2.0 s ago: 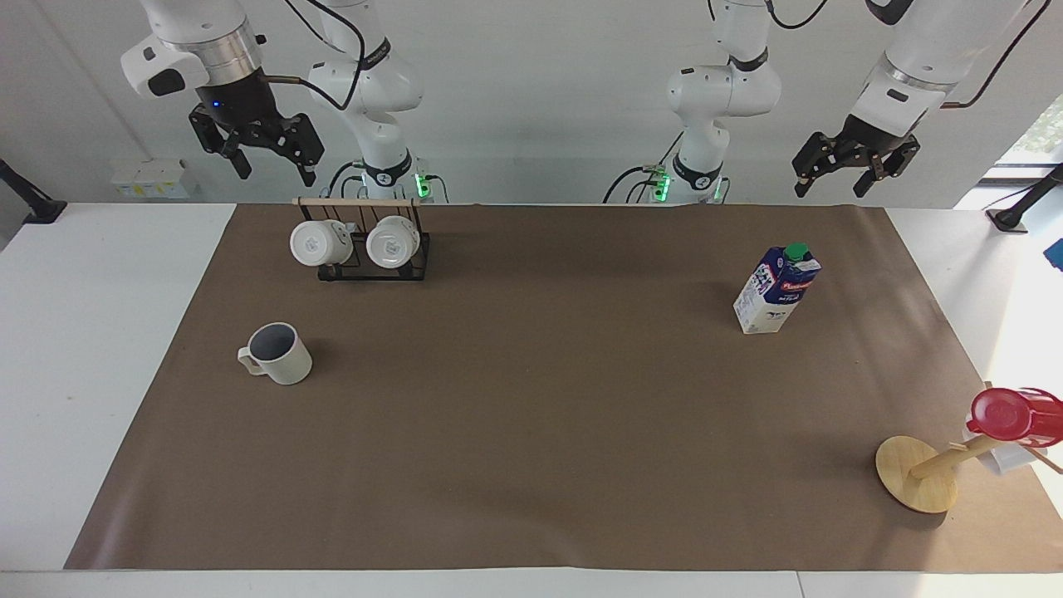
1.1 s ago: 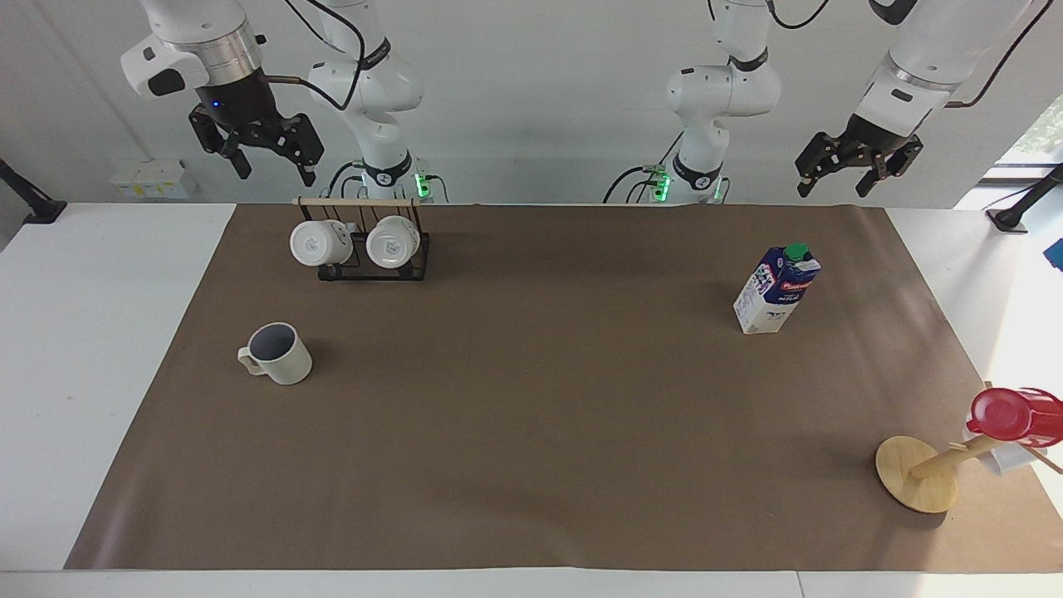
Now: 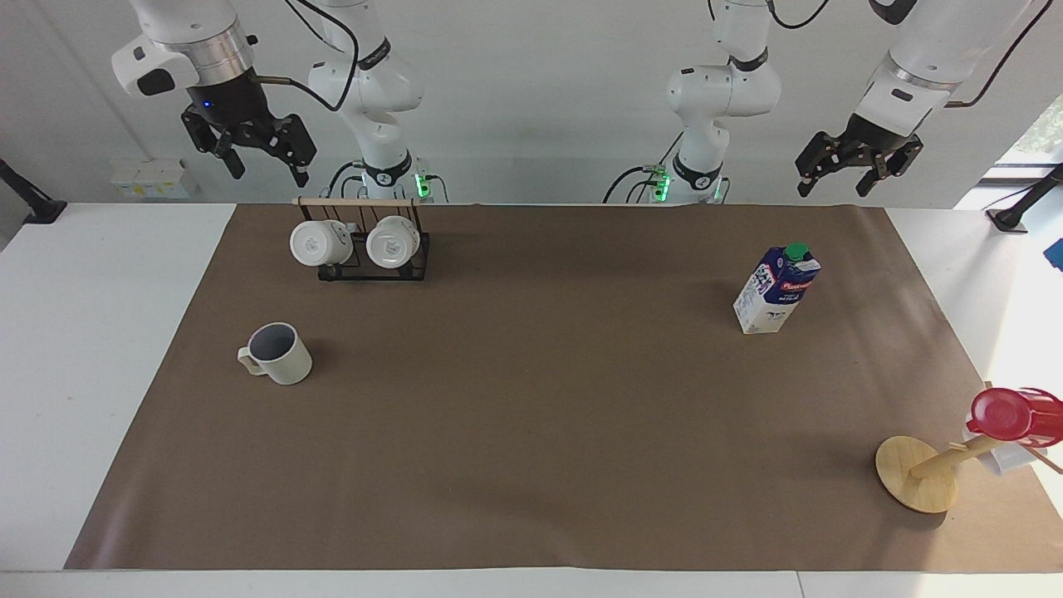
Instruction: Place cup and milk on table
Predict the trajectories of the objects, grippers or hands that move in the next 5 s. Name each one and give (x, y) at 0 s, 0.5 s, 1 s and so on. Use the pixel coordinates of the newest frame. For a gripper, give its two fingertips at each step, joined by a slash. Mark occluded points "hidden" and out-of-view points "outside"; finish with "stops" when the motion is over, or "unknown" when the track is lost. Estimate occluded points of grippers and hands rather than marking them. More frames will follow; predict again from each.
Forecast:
robot's right gripper: (241, 174)/(301, 182) (241, 174)/(300, 182) (239, 176)/(298, 184) (233, 195)/(293, 204) (232, 236)/(291, 244) (252, 290)/(306, 297) (269, 309)/(319, 316) (256, 330)/(304, 336) (267, 340)/(314, 345) (275, 352)/(315, 356) (283, 352)/(311, 354)

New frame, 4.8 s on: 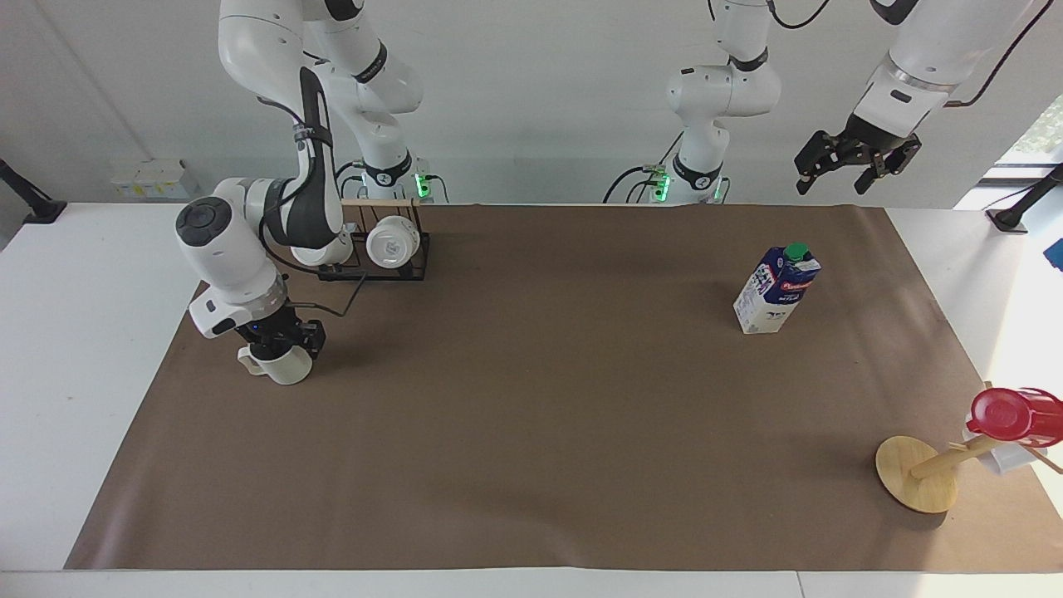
white mug with dark interior: (276, 354) (273, 354) (284, 341) (347, 336) (426, 329) (478, 323) (493, 318) (501, 316) (517, 316) (528, 316) (528, 316)
robot's left gripper: (804, 190)/(858, 190) (805, 188)/(858, 187) (797, 191)/(848, 191) (779, 229)/(827, 230) (778, 253)/(825, 253) (774, 260)/(820, 260) (777, 262)/(818, 263) (780, 265)/(811, 266) (781, 265)/(809, 266) (784, 265)/(808, 266) (796, 261)/(819, 262)
robot's right gripper: (279, 352)/(313, 355) (295, 352)/(298, 352) (300, 334)/(302, 335) (370, 334)/(373, 334) (464, 327)/(466, 328) (504, 323)/(506, 323) (517, 318)/(519, 318) (523, 317)/(524, 317) (546, 313)/(548, 313) (544, 317)/(557, 319) (533, 299)/(580, 304)

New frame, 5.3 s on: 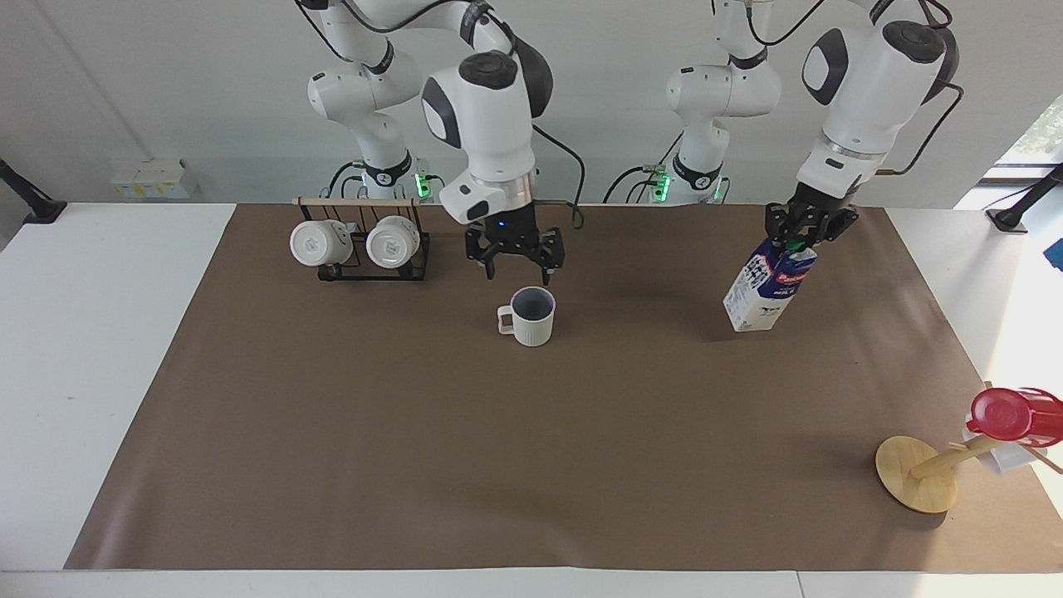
blue and white milk carton: (769, 284) (685, 274) (621, 283) (611, 307) stops
robot's left gripper: (775, 255)/(798, 255) (692, 243)/(715, 242) (621, 255)/(643, 254) (606, 283)/(627, 281) (601, 282)/(631, 279) (600, 275)/(650, 270) (681, 248)/(736, 243) (755, 226)/(811, 224) (770, 210)/(825, 210) (772, 206)/(826, 207) (779, 204)/(833, 204)
robot's right gripper: (487, 276)/(538, 282) (332, 232)/(388, 238) (281, 185)/(339, 194) (263, 194)/(321, 204) stops

